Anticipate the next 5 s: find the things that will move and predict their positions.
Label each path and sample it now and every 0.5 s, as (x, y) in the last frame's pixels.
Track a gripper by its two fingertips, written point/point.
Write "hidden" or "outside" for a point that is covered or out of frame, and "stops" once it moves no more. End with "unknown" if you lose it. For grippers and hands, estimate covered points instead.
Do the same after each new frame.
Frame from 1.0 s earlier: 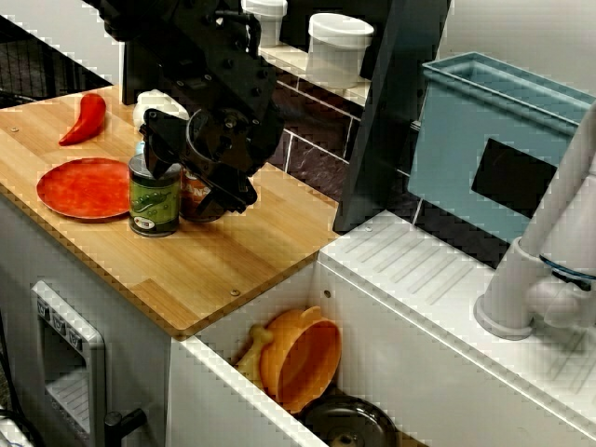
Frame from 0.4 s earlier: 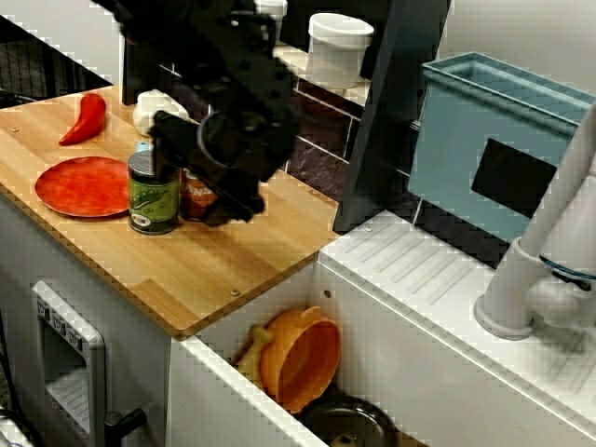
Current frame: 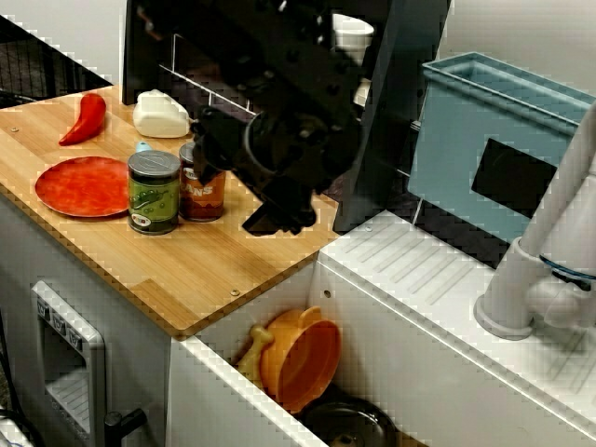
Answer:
red beans can: (202, 182) (202, 182) (202, 182) (202, 182) (202, 182) (202, 182) (201, 180) (195, 172) stops
black robot gripper: (202, 179)/(250, 229) (240, 211)/(260, 235) (228, 228)/(241, 246) (209, 234)/(222, 254) (211, 207)/(223, 227) (203, 195)/(215, 216) (197, 201)/(210, 223) (204, 196)/(217, 216) (212, 189)/(226, 208) (211, 179)/(224, 198) (212, 169)/(224, 187)

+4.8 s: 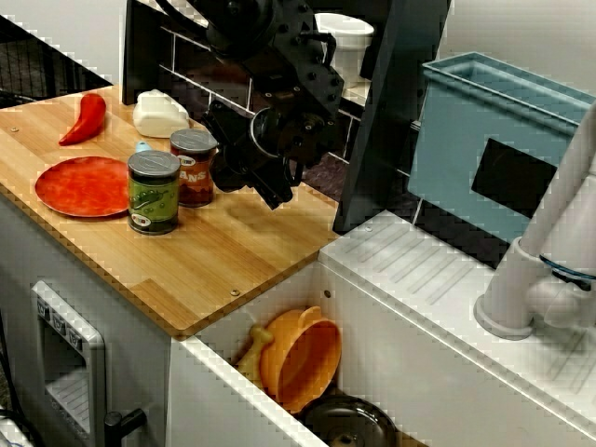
red beans can: (193, 169) (193, 168) (191, 168) (190, 167) (187, 167) (184, 168) (183, 167) stops
black robot gripper: (213, 170)/(225, 187) (211, 166)/(224, 184) (209, 152)/(225, 173) (207, 139)/(226, 162) (195, 129)/(224, 161) (183, 119)/(221, 160) (178, 113)/(216, 153) (167, 110)/(204, 148) (169, 112)/(208, 150) (171, 114)/(211, 154) (162, 118)/(200, 156)

